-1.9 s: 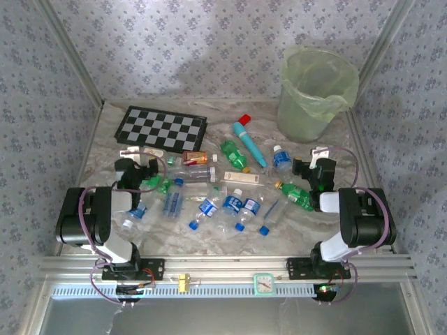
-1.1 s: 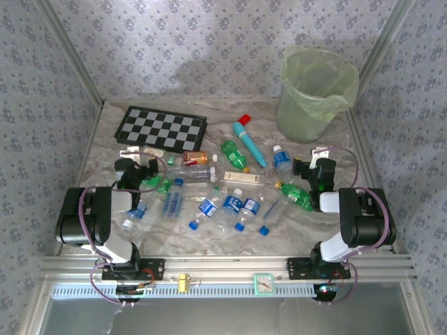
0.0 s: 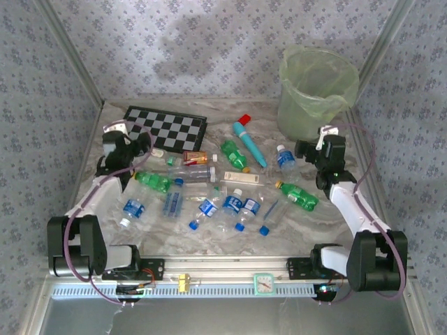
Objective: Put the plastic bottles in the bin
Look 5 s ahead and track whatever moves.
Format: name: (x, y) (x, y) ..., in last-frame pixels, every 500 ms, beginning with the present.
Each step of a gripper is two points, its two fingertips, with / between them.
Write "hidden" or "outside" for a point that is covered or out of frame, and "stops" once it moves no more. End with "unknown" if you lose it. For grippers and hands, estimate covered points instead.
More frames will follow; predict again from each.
clear bottle with blue label and white cap: (288, 163) (288, 163) (288, 163) (287, 164) (285, 151) (293, 92) (310, 58) (300, 64) hidden hidden hidden
left gripper: (129, 133)/(149, 134) (168, 128)/(182, 145) (175, 130)/(183, 149) (175, 130)/(184, 149) (175, 128)/(184, 147) (175, 129)/(184, 147) (172, 129)/(182, 148) (168, 130)/(178, 148) (162, 129)/(175, 146) (154, 131)/(169, 146) (136, 144)/(154, 158)
right gripper: (299, 142)/(323, 143) (281, 149)/(305, 145) (272, 158)/(295, 153) (277, 163)/(295, 159) (275, 145)/(293, 142) (283, 87)/(303, 88) (302, 49)/(321, 55) (293, 57)/(311, 61) (291, 54)/(313, 57) (287, 57)/(312, 59) (271, 87)/(297, 87)

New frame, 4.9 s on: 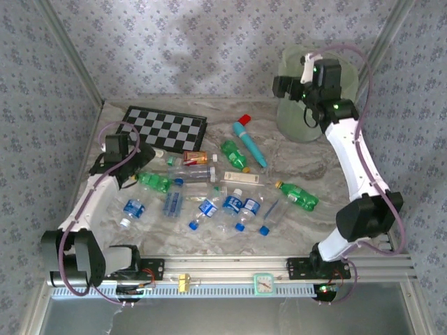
clear bottle with blue label and white cap: (135, 207) (135, 207) (141, 213) (152, 213) (149, 215) (150, 189) (162, 162) (183, 145) (196, 140) (218, 126) (239, 112)
left gripper: (136, 139)/(154, 153) (135, 164)/(154, 180) (137, 191)/(158, 190) (141, 208)/(163, 200) (140, 213)/(158, 207) (139, 187)/(155, 178) (151, 160)/(166, 149) (174, 144)/(187, 133) (177, 144)/(191, 134) (173, 142)/(189, 133) (169, 140)/(186, 131)
right gripper: (275, 78)/(302, 78) (253, 124)/(278, 124) (232, 140)/(256, 138) (221, 142)/(244, 139) (220, 147)/(242, 142) (206, 152)/(224, 144) (194, 157)/(209, 146) (189, 161)/(201, 147) (195, 154)/(209, 142) (214, 138)/(229, 129) (232, 121)/(250, 117)

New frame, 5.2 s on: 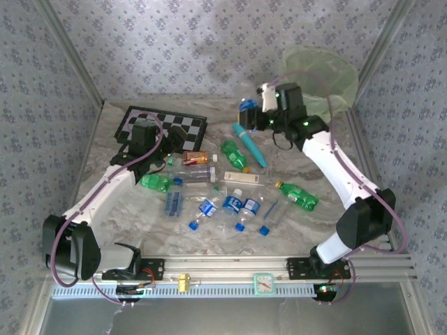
clear bottle with blue label and white cap: (248, 107) (292, 81) (318, 66) hidden hidden hidden hidden hidden hidden hidden hidden
green bottle with yellow cap: (298, 196) (298, 196) (298, 196) (298, 196) (298, 196) (298, 196) (298, 196) (299, 195) (302, 191) (302, 188) (304, 161)
left gripper: (168, 140)/(185, 131) (170, 135)/(189, 137) (172, 132)/(191, 140) (172, 132)/(190, 140) (172, 132)/(190, 140) (177, 124)/(195, 133) (189, 122)/(205, 133) (189, 122)/(205, 133) (189, 122)/(205, 133) (182, 125)/(199, 135) (173, 125)/(191, 134)
right gripper: (240, 114)/(258, 112) (281, 81)/(299, 83) (306, 60)/(325, 65) (304, 57)/(326, 62) (305, 52)/(330, 57) (284, 113)/(310, 114) (273, 174)/(297, 171) (277, 188)/(301, 183) (281, 184)/(308, 180) (288, 182)/(310, 181) (294, 156)/(313, 156)

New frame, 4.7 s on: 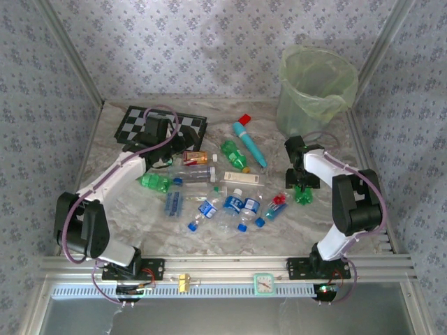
green bottle with yellow cap: (302, 186) (306, 144) (309, 101) (309, 77) (307, 66) (305, 73) (300, 106) (296, 126) stops
left gripper: (179, 126)/(197, 135) (168, 124)/(187, 133) (158, 123)/(177, 131) (151, 125)/(170, 134) (145, 130)/(165, 139) (145, 132)/(164, 141) (145, 134)/(165, 143) (148, 145)/(168, 152) (155, 168)/(176, 174) (159, 186)/(181, 190) (162, 200)/(184, 201)
right gripper: (291, 181)/(311, 181) (295, 139)/(315, 140) (299, 97)/(319, 99) (301, 71)/(319, 74) (300, 57)/(317, 60) (296, 61)/(318, 66) (288, 60)/(313, 63) (272, 82)/(298, 83) (245, 138)/(269, 136) (235, 161)/(258, 158) (237, 161)/(259, 158)

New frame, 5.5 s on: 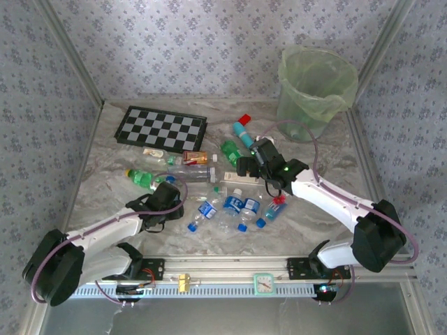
clear bottle with blue cap: (170, 198) (183, 185) (197, 172) (206, 163) (210, 161) (229, 143) (270, 98) (305, 57) (308, 62) (301, 89) hidden
left gripper: (161, 202)/(180, 203) (173, 193)/(192, 194) (186, 183)/(204, 184) (194, 177)/(214, 179) (196, 175)/(218, 180) (184, 171)/(210, 176) (159, 163)/(183, 167) (152, 165)/(176, 169) (148, 166)/(173, 170) (146, 166)/(170, 171) (144, 167)/(168, 172)
right gripper: (238, 162)/(261, 159) (225, 164)/(243, 158) (211, 166)/(226, 156) (204, 166)/(217, 155) (206, 163)/(220, 154) (224, 142)/(239, 137) (263, 94)/(281, 98) (297, 51)/(315, 56) (301, 52)/(319, 57) (292, 56)/(315, 59) (277, 57)/(303, 58)

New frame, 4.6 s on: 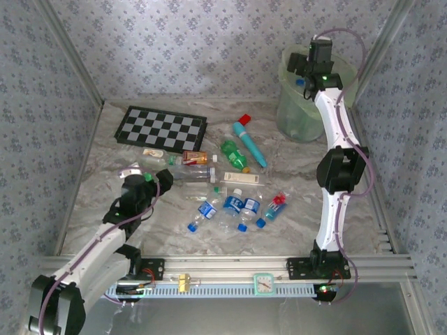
clear bottle with blue cap: (300, 94) hidden (300, 107) stops
green bottle with yellow cap: (145, 179) (145, 179) (145, 179) (145, 179) (145, 180) (160, 161) (180, 150) (204, 154) (209, 155) (221, 151) (238, 145)
left gripper: (145, 166)/(170, 171) (143, 167)/(168, 172) (138, 155)/(160, 161) (142, 195)/(163, 170) (142, 192)/(156, 176) (156, 173)/(172, 164) (173, 163)/(192, 160) (194, 170)/(212, 170) (197, 171)/(216, 172) (194, 169)/(216, 171) (188, 166)/(213, 169)
right gripper: (291, 54)/(315, 57) (274, 58)/(300, 58) (241, 119)/(265, 117) (243, 147)/(266, 144) (244, 150)/(267, 147) (236, 151)/(257, 146) (223, 155)/(242, 146) (208, 162)/(224, 149) (205, 161)/(220, 149) (215, 154)/(231, 146) (230, 147)/(247, 142)

